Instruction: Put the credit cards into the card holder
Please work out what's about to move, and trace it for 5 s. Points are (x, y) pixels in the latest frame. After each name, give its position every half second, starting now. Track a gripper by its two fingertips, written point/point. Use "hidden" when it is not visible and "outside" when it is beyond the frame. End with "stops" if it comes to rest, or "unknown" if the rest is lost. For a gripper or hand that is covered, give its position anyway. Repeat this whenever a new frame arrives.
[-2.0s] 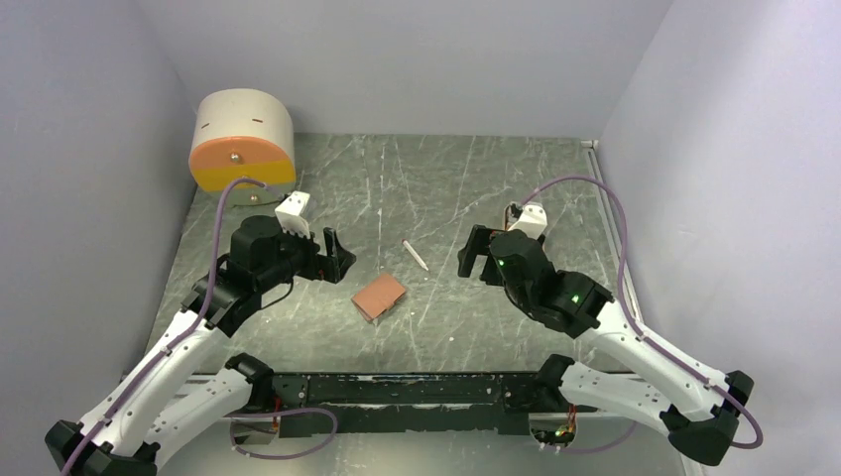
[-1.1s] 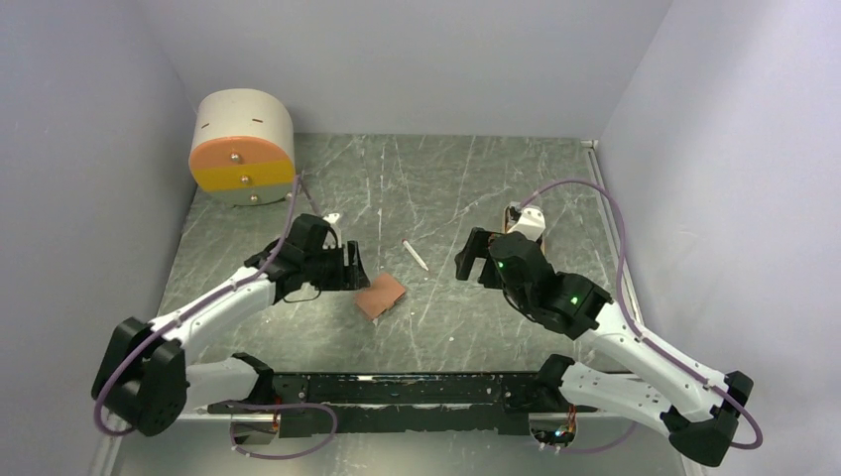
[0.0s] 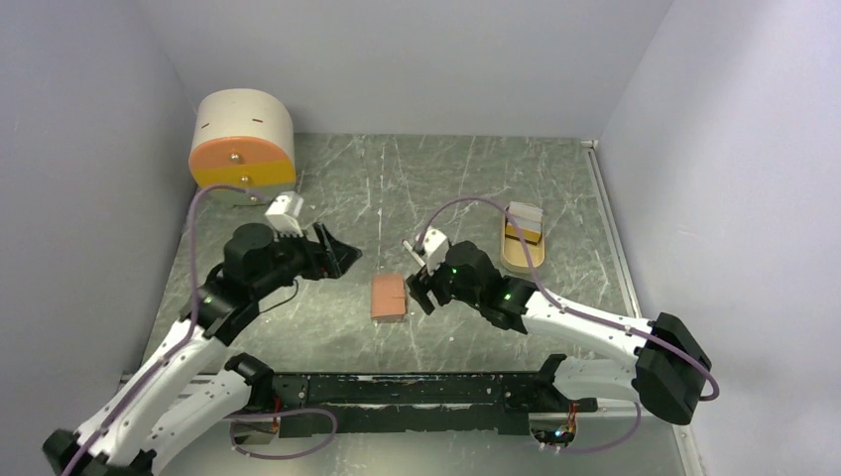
brown leather card holder: (388, 297) (388, 297) (388, 295) (386, 286) hidden (386, 285) (383, 285) (383, 279) (389, 264) (398, 257) (393, 264)
robot's left gripper: (334, 250)/(360, 250) (279, 251)/(314, 246) (269, 253)/(303, 246) (275, 253)/(306, 248) (303, 242)/(332, 258) (291, 242)/(321, 252) (298, 254)/(322, 254) (316, 265)/(334, 263) (333, 249)/(354, 245) (365, 279)/(378, 267) (374, 283)/(380, 271)
robot's right gripper: (410, 293)/(430, 269) (393, 319)/(395, 290) (388, 323)/(387, 298) (386, 305)/(386, 305) (373, 297)/(382, 281) (396, 274)/(414, 271) (387, 292)/(404, 297) (390, 289)/(390, 289) (410, 267)/(410, 267) (417, 262)/(417, 262) (412, 267)/(412, 267)

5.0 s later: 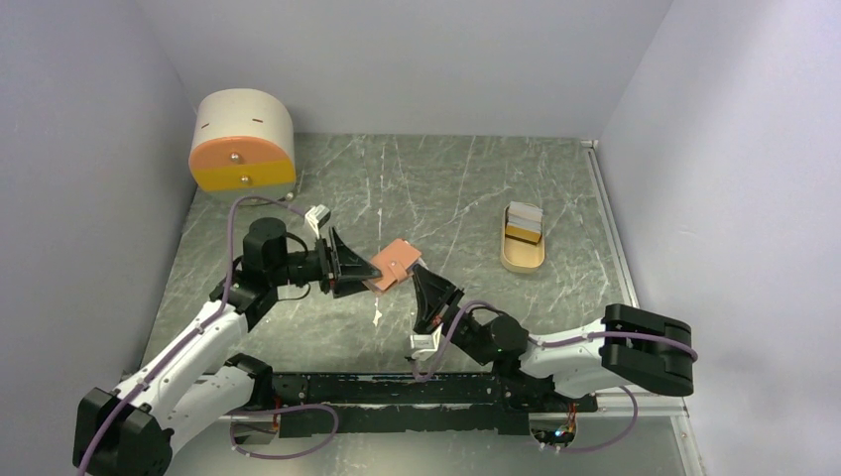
brown leather card holder: (393, 264) (390, 268) (375, 253) (361, 249) (360, 252) (361, 259) (363, 260) (364, 257) (361, 256) (357, 257) (354, 262)
robot's left gripper: (374, 284)/(379, 271) (376, 271)/(376, 271) (362, 255)/(363, 255) (350, 255)/(351, 255) (353, 260)/(354, 261) (358, 265)/(359, 266) (357, 270)/(358, 271) (356, 266)/(357, 267) (354, 260)/(355, 261) (353, 260)/(355, 261) (352, 268)/(353, 269)
robot's right gripper: (412, 267)/(412, 267) (409, 273)/(410, 272) (401, 262)/(421, 248) (379, 265)/(395, 267) (367, 259)/(382, 266) (367, 257)/(379, 264) (374, 262)/(374, 262) (386, 268)/(396, 272) (364, 256)/(383, 267) (362, 252)/(380, 264) (359, 259)/(379, 269)

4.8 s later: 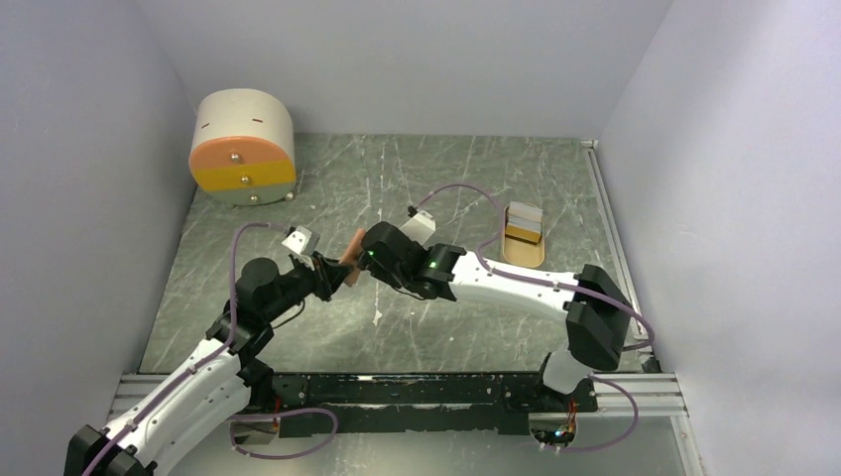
brown leather card holder: (355, 258) (353, 271) (357, 280) (362, 260) (364, 244) (361, 243) (355, 246) (353, 254) (356, 246) (360, 243) (364, 247)
robot's right gripper: (359, 256)/(379, 267) (359, 258)/(374, 265) (371, 268)/(375, 270) (405, 274)/(411, 276) (378, 239)/(393, 248) (363, 240)/(375, 251) (360, 245)/(362, 247) (360, 250)/(360, 250) (384, 274)/(384, 274) (394, 265)/(406, 268) (388, 259)/(404, 263)

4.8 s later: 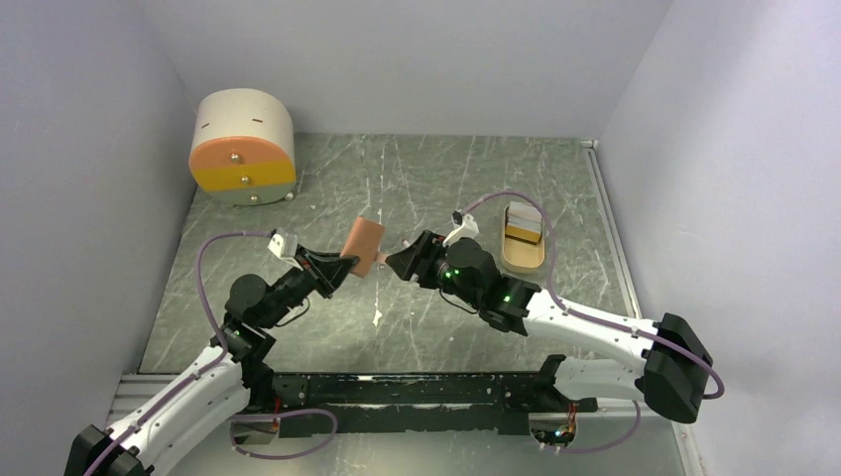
brown leather card holder: (363, 246) (365, 249) (368, 258) (374, 274) (382, 294) (376, 297) (383, 301) (385, 301) stops
robot's left gripper: (356, 255)/(357, 256) (358, 258)/(359, 258) (359, 262)/(360, 263) (349, 278)/(364, 275) (357, 299)/(377, 293) (354, 292)/(376, 289) (351, 291)/(371, 289) (353, 293)/(373, 292) (361, 292)/(375, 291) stops
robot's right gripper: (389, 258)/(408, 262) (386, 262)/(396, 264) (389, 259)/(389, 259) (396, 280)/(397, 280) (397, 296)/(397, 296) (381, 285)/(382, 285) (410, 301)/(410, 301) (416, 305)/(416, 305) (418, 303)/(418, 303) stops

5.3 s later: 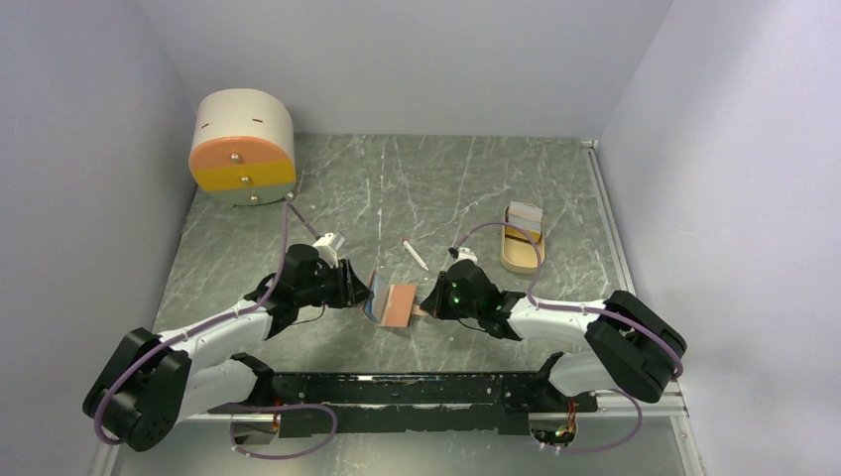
robot's right gripper: (423, 305)/(424, 305) (421, 298)/(433, 299) (386, 293)/(403, 294) (385, 306)/(390, 306) (393, 311)/(395, 311) (394, 310)/(397, 310) (382, 301)/(385, 302) stops

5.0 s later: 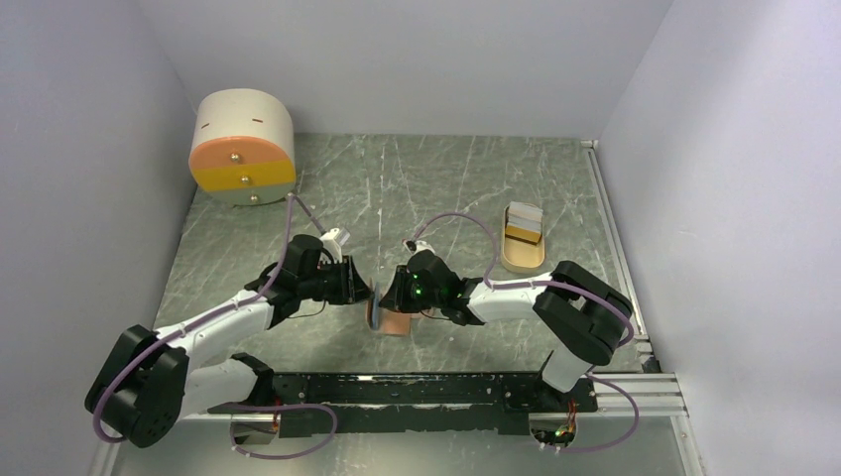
robot's right gripper: (381, 303)/(384, 303) (382, 305)/(385, 305) (381, 304)/(384, 304) (378, 302)/(381, 302) (375, 303)/(386, 303) (369, 302)/(382, 303) (372, 303)/(382, 304) (378, 306)/(387, 307) (391, 307)/(401, 308) (394, 306)/(404, 306) (403, 306)/(419, 306)

